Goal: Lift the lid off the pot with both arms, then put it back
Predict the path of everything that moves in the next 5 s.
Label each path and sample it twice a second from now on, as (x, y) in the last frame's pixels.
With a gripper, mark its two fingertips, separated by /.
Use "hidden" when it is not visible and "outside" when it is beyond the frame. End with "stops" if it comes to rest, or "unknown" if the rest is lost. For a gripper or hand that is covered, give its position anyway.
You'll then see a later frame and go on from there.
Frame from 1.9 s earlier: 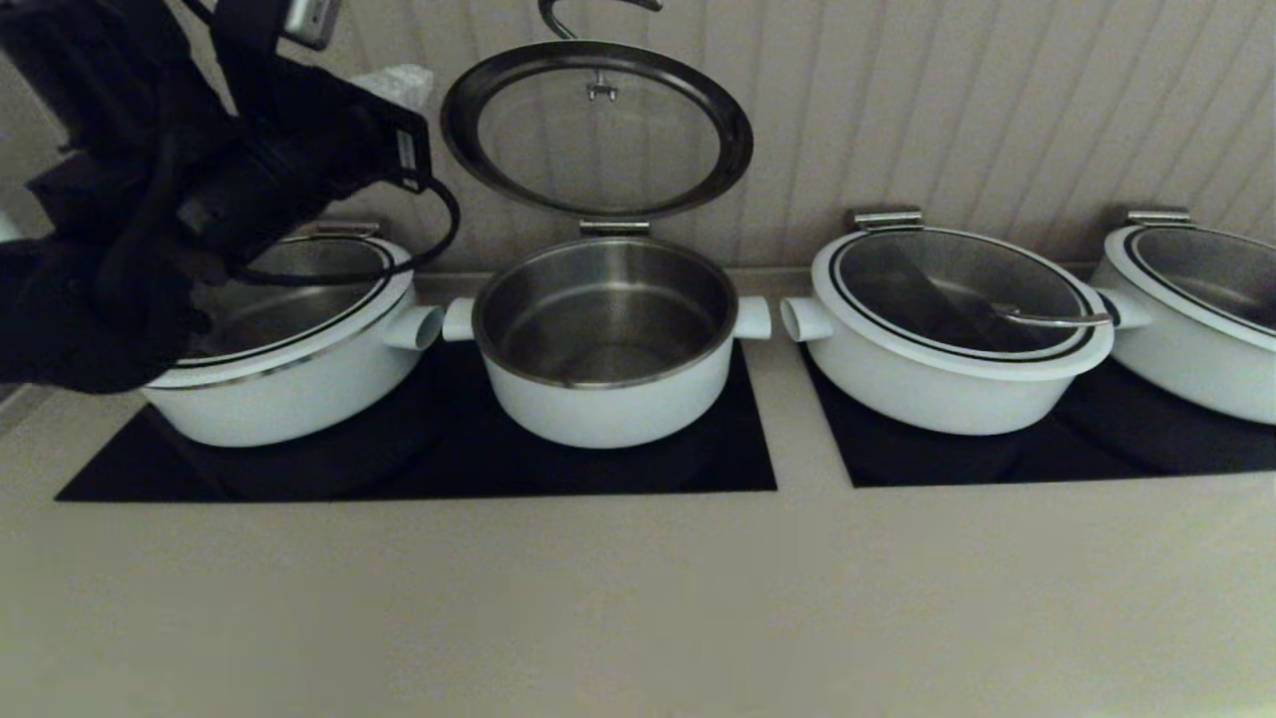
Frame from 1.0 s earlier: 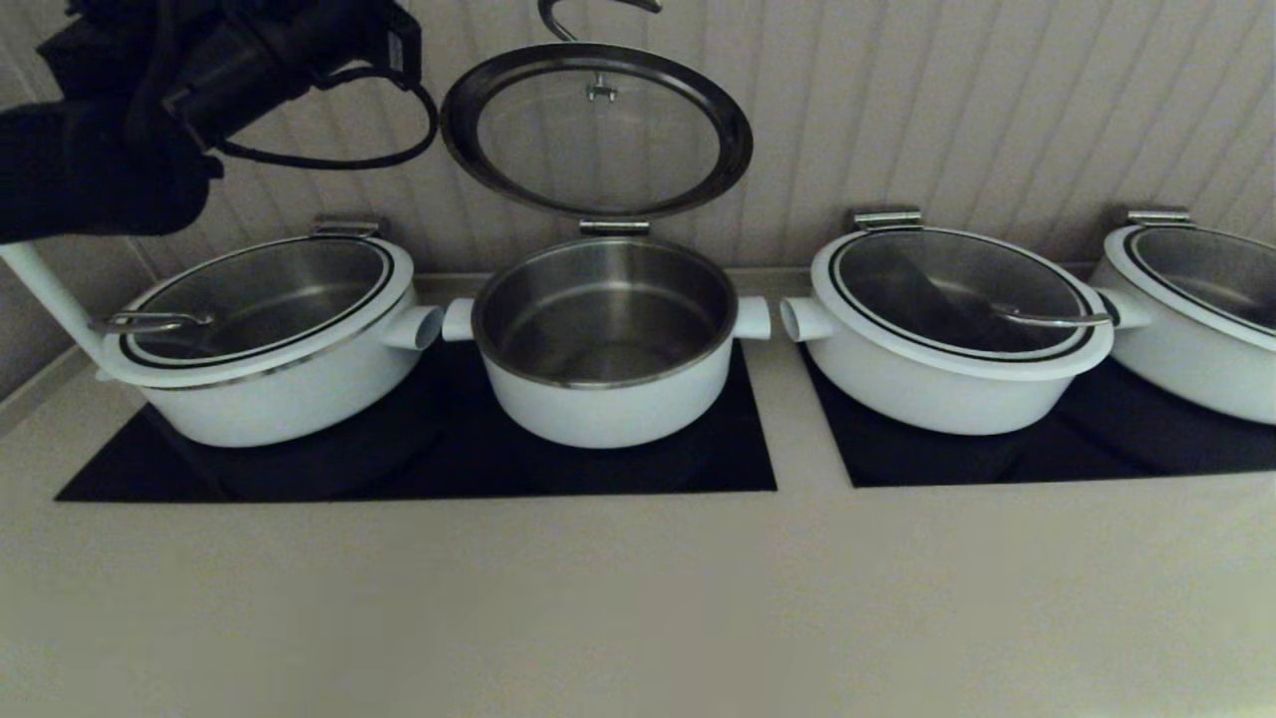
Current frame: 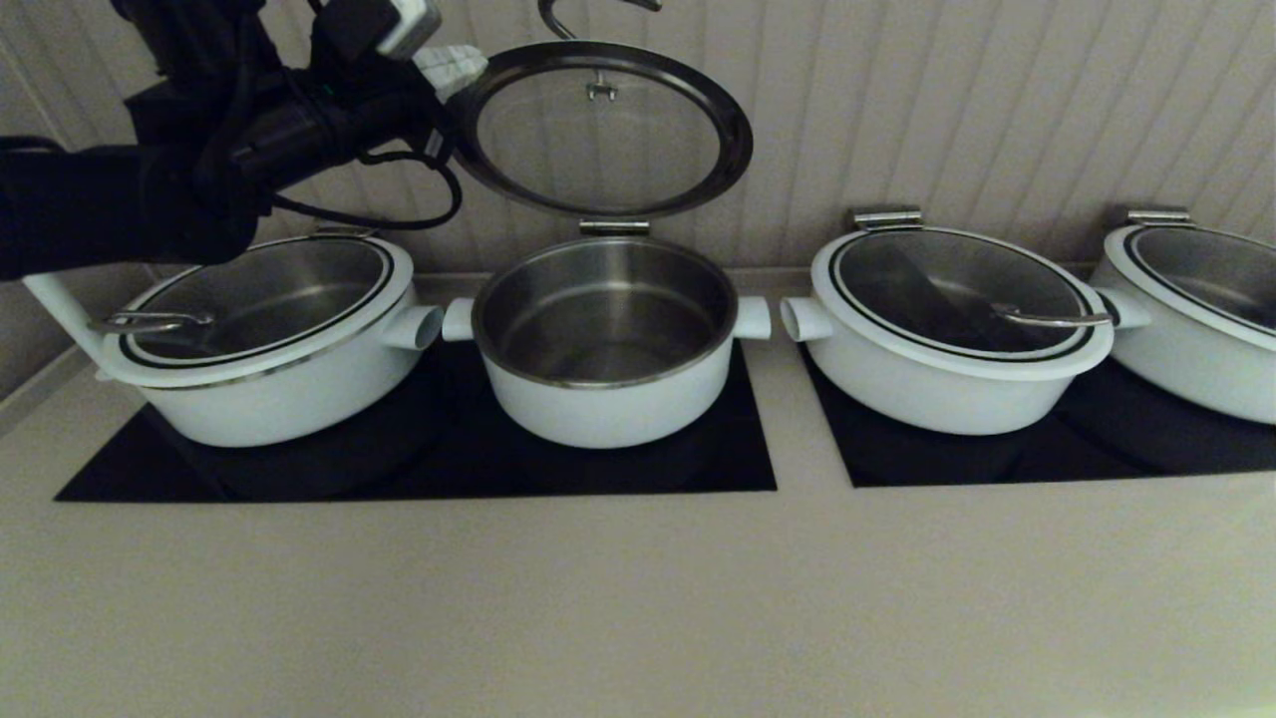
robot's left gripper: (478, 40)/(480, 43) outside (479, 5)/(482, 8) (490, 21)/(492, 24) (490, 27)/(492, 30) (490, 48)/(492, 51) (489, 78)/(492, 81) outside outside (510, 20)/(513, 23) (512, 38)/(514, 42)

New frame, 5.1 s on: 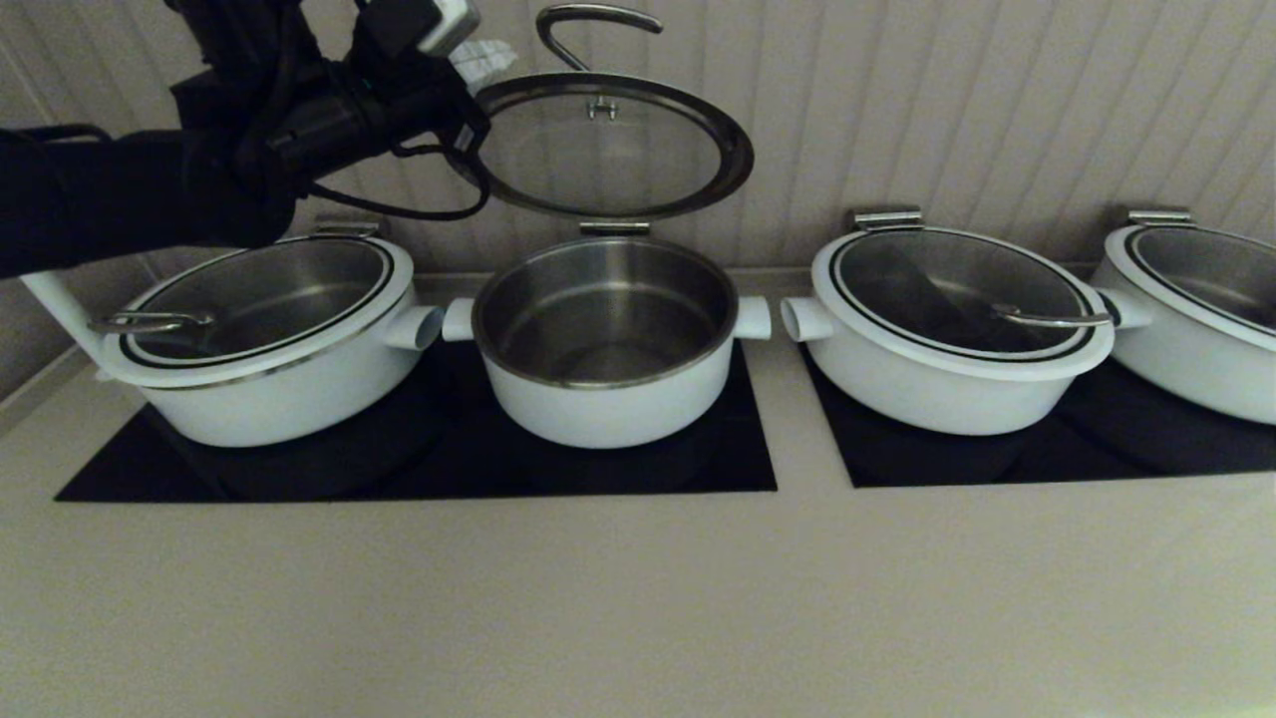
glass pot lid with metal handle: (598, 144) (600, 159) (600, 170) (600, 183) (601, 197) (602, 211) (602, 225) (602, 239) (602, 249) (602, 259) (602, 270)
robot's left gripper: (512, 40)/(514, 44) (511, 72)/(514, 75) (507, 90)/(510, 94) (503, 116)/(506, 120) (502, 137)/(504, 141) (500, 165)/(502, 169) (501, 195)/(503, 198) (499, 223)/(501, 226) (501, 245)/(503, 248) (504, 260)/(506, 263) (509, 268)/(511, 271)

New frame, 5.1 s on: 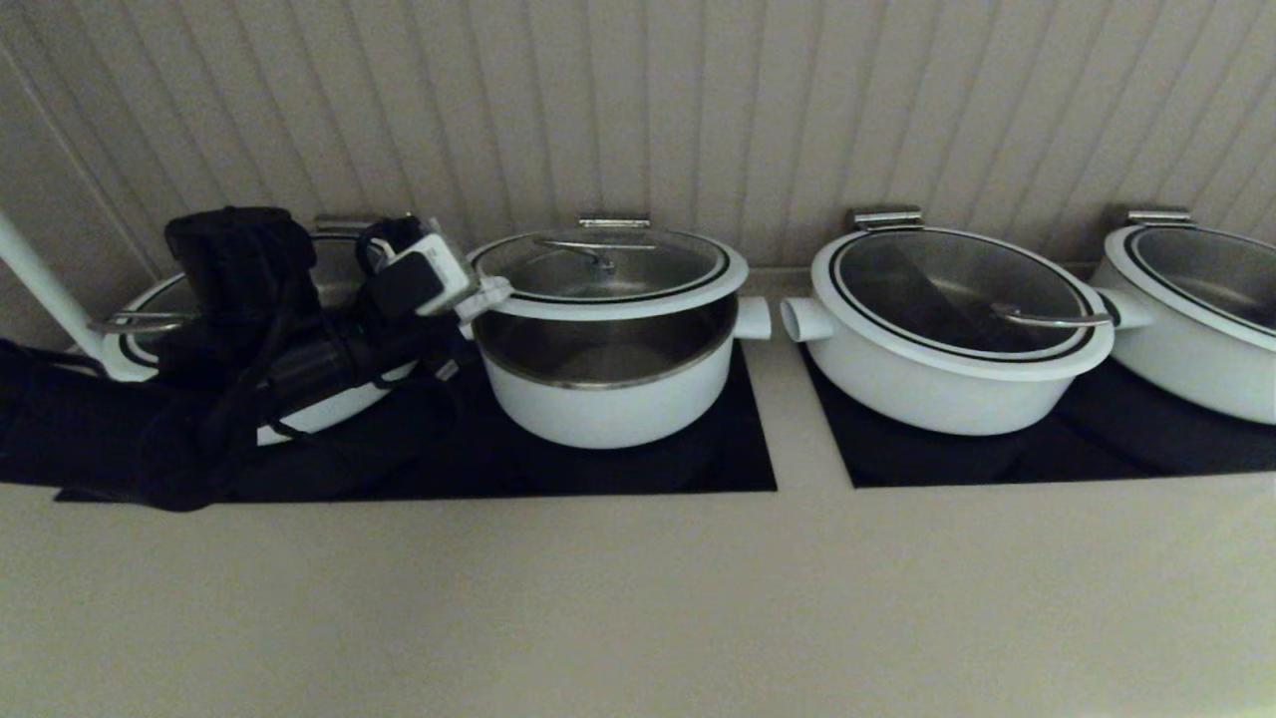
glass pot lid with metal handle: (602, 271) (602, 284) (602, 293) (602, 304) stops
robot's left gripper: (509, 273)/(511, 276) (510, 307)/(512, 310) (512, 324)/(514, 327) (518, 338)/(520, 341) (522, 361)/(524, 363) (522, 357)/(523, 360) (499, 326)/(501, 329) (455, 288)/(457, 291) (363, 238)/(367, 240) (271, 233)/(275, 235) (205, 388)/(210, 389)

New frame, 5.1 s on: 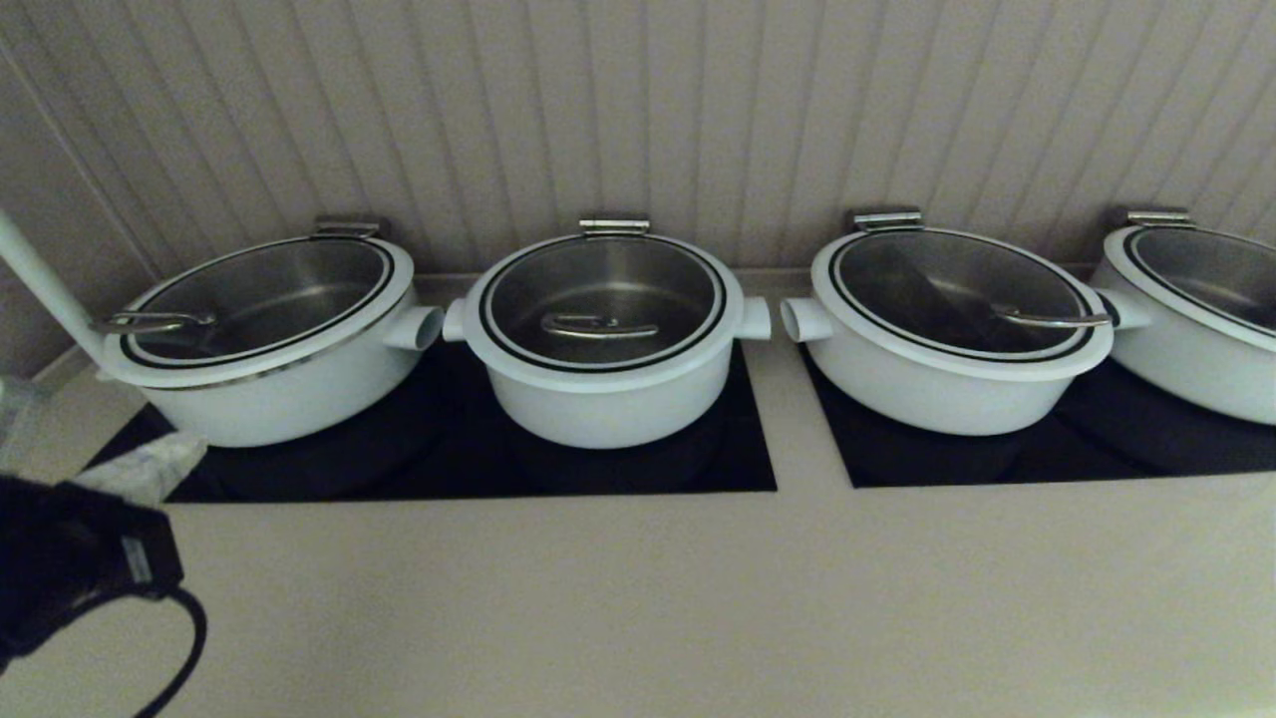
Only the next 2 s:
robot's left gripper: (198, 425)/(203, 426) (132, 668)/(138, 669) outside outside outside

